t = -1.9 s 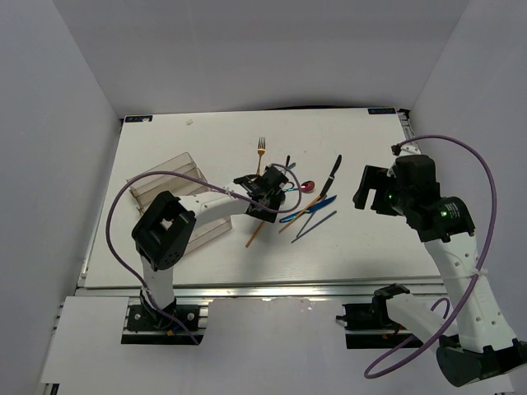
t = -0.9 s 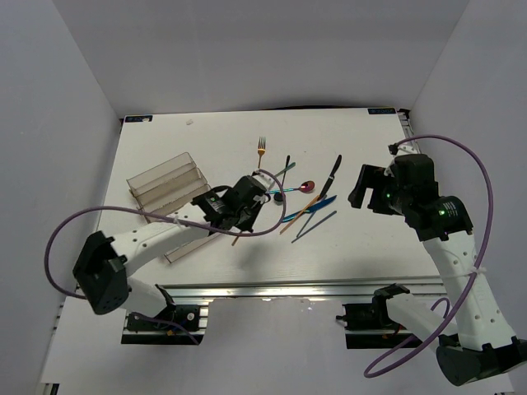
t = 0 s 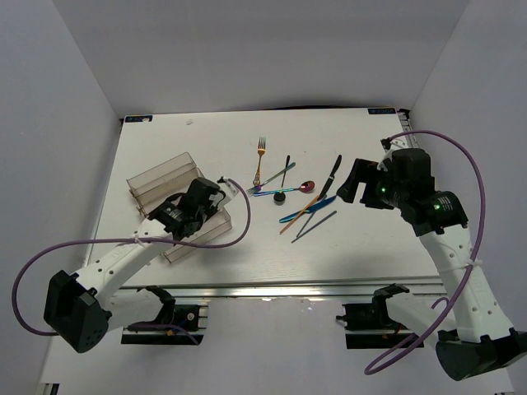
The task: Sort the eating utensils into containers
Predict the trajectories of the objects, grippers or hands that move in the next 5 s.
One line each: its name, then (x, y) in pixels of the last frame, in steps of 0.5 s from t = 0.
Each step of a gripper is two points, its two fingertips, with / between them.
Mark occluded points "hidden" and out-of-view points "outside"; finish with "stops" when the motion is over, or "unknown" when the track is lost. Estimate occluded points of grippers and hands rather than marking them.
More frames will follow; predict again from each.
orange chopstick: (300, 214) (300, 214) (300, 214) (300, 214) (300, 214) (298, 213) (294, 211) (258, 210) (222, 210) (196, 218) (193, 230)
robot's left gripper: (194, 210)/(194, 210) (193, 229)/(195, 232) (184, 204)/(207, 221) (206, 197)/(234, 200) (204, 206)/(232, 208) (201, 214)/(229, 217) (200, 215)/(228, 219) (196, 215)/(225, 219) (161, 175)/(193, 164) (149, 168)/(181, 154) (150, 178)/(184, 168)
robot's right gripper: (338, 191)/(364, 195) (336, 191)/(362, 195) (327, 197)/(351, 203) (312, 199)/(326, 204) (308, 199)/(319, 204) (308, 199)/(316, 203) (308, 200)/(310, 201) (303, 202)/(303, 202) (248, 188)/(248, 188) (213, 211)/(213, 211) (207, 208)/(214, 219)

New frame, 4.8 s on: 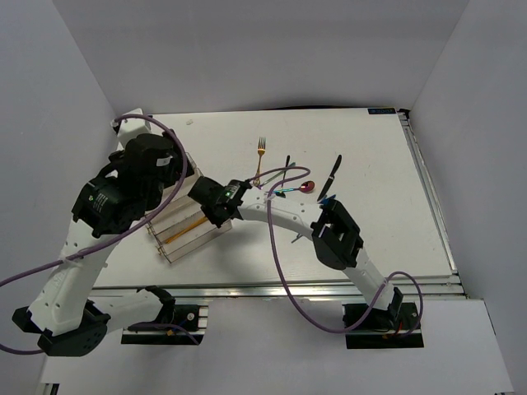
blue-gray chopstick: (314, 226) (314, 226) (314, 226) (314, 226) (315, 228) (302, 237) (246, 219) (188, 211) (191, 229) (196, 237) (197, 238)
robot's left gripper: (151, 171)/(184, 158) (149, 178)/(183, 169) (180, 183)/(211, 179) (196, 191)/(226, 189) (191, 199)/(221, 198) (188, 203)/(218, 202) (180, 196)/(212, 193) (165, 162)/(198, 154) (155, 166)/(190, 157) (153, 177)/(188, 171) (153, 180)/(188, 175)
robot's right gripper: (210, 214)/(210, 214) (205, 204)/(215, 218) (291, 189)/(309, 209) (323, 214)/(338, 232) (325, 213)/(337, 226) (330, 220)/(332, 221) (317, 230)/(317, 230) (237, 199)/(237, 199) (203, 207)/(203, 207) (211, 217)/(211, 217) (208, 203)/(214, 213)

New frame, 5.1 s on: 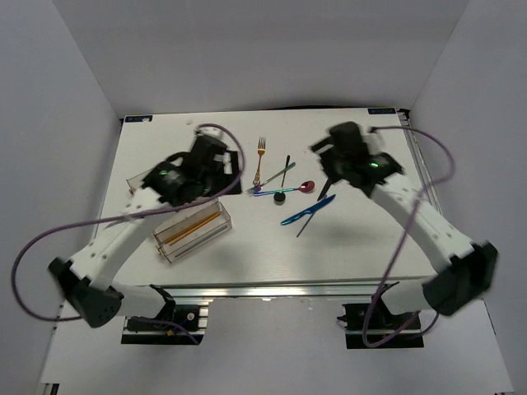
blue-gray chopstick: (311, 216) (311, 216) (311, 216) (313, 217) (316, 218) (318, 220) hidden hidden hidden hidden (200, 230)
robot's left gripper: (209, 186)/(239, 185) (298, 211)/(319, 216) (310, 213)/(323, 216) (318, 212)/(325, 214) (321, 208)/(322, 209) (321, 221)/(322, 221) (300, 236)/(301, 236) (257, 200)/(257, 200) (201, 217)/(201, 217) (199, 215)/(201, 216) (191, 205)/(211, 222)
robot's right gripper: (312, 149)/(323, 168) (368, 195)/(387, 209) (360, 196)/(379, 208) (356, 194)/(374, 206) (354, 193)/(372, 205) (353, 190)/(370, 202) (352, 184)/(369, 196) (348, 183)/(364, 195) (340, 184)/(354, 196) (334, 186)/(348, 197) (335, 185)/(350, 198)

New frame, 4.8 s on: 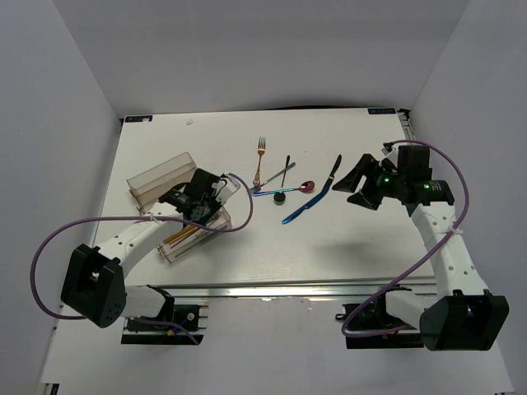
iridescent spoon: (285, 190) (285, 190) (285, 190) (285, 190) (287, 191) (288, 195) (274, 169) (215, 170) (187, 193) (178, 197) (169, 139)
robot's left gripper: (199, 211)/(205, 217) (182, 189)/(208, 200) (222, 160)/(248, 166) (283, 182)/(297, 194) (289, 186)/(299, 197) (292, 191)/(295, 194) (296, 191)/(296, 191) (279, 154)/(279, 154) (203, 167)/(203, 167) (173, 196)/(173, 196) (167, 194)/(167, 194)
robot's right gripper: (334, 187)/(348, 198) (333, 185)/(354, 198) (333, 181)/(355, 194) (339, 202)/(363, 215) (341, 208)/(366, 220) (341, 210)/(366, 222) (337, 209)/(360, 221) (335, 202)/(357, 215) (332, 196)/(353, 209) (329, 191)/(349, 204) (326, 192)/(347, 204)

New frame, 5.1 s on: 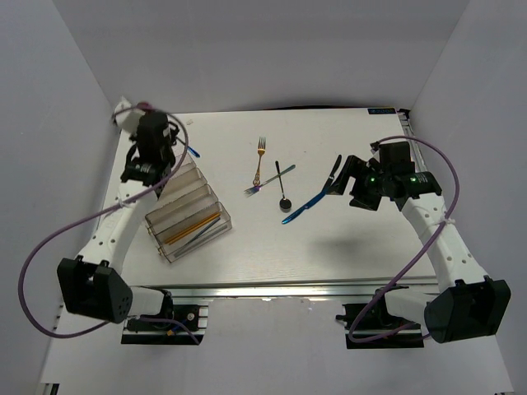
iridescent spoon: (168, 130) hidden hidden (191, 202) (190, 221) stops
black spoon: (282, 187) (282, 187) (282, 187) (282, 187) (282, 187) (282, 187) (282, 187) (285, 187) (293, 187) (303, 191) (263, 193)
iridescent fork: (270, 180) (270, 180) (270, 180) (270, 180) (270, 180) (270, 180) (270, 180) (269, 180) (262, 179) (253, 182) (252, 182)
robot's left gripper: (163, 125)/(163, 125) (170, 151)/(170, 151) (189, 184)/(189, 184) (197, 196)/(197, 196) (174, 187)/(193, 201) (158, 142)/(186, 133) (171, 194)/(196, 180) (172, 182)/(196, 166) (178, 179)/(202, 164) (217, 177)/(236, 164) (247, 170)/(258, 162)
robot's right gripper: (328, 191)/(350, 202) (327, 194)/(348, 203) (321, 201)/(342, 210) (321, 201)/(341, 210) (315, 196)/(335, 205) (276, 182)/(294, 181) (281, 186)/(285, 185) (282, 193)/(282, 193) (295, 191)/(295, 191) (296, 189)/(296, 189) (252, 186)/(252, 186)

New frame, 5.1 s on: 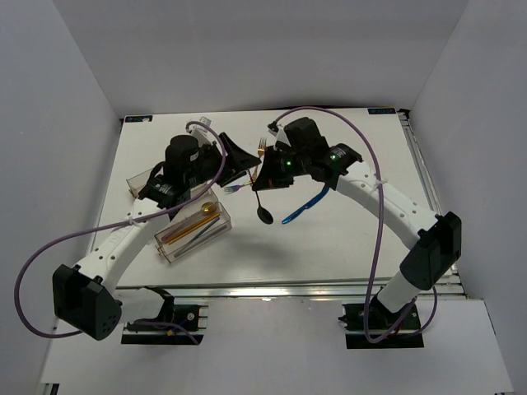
black spoon: (257, 193) (236, 185) (184, 181) hidden hidden (183, 215) (183, 215) (183, 215) (183, 215) hidden hidden
robot's left gripper: (247, 171)/(260, 161) (250, 166)/(250, 166) (181, 154)/(181, 154) (178, 169)/(178, 169) (178, 183)/(183, 186) (161, 173)/(189, 178) (165, 169)/(194, 160) (175, 197)/(204, 191) (184, 207)/(212, 202) stops
robot's right gripper: (253, 188)/(253, 188) (246, 183)/(248, 183) (286, 173)/(308, 177) (292, 189)/(314, 190) (291, 186)/(314, 189) (292, 188)/(314, 192) (313, 193)/(338, 202) (304, 202)/(321, 211) (297, 209)/(309, 217) (295, 212)/(300, 216) (295, 219)/(297, 221)

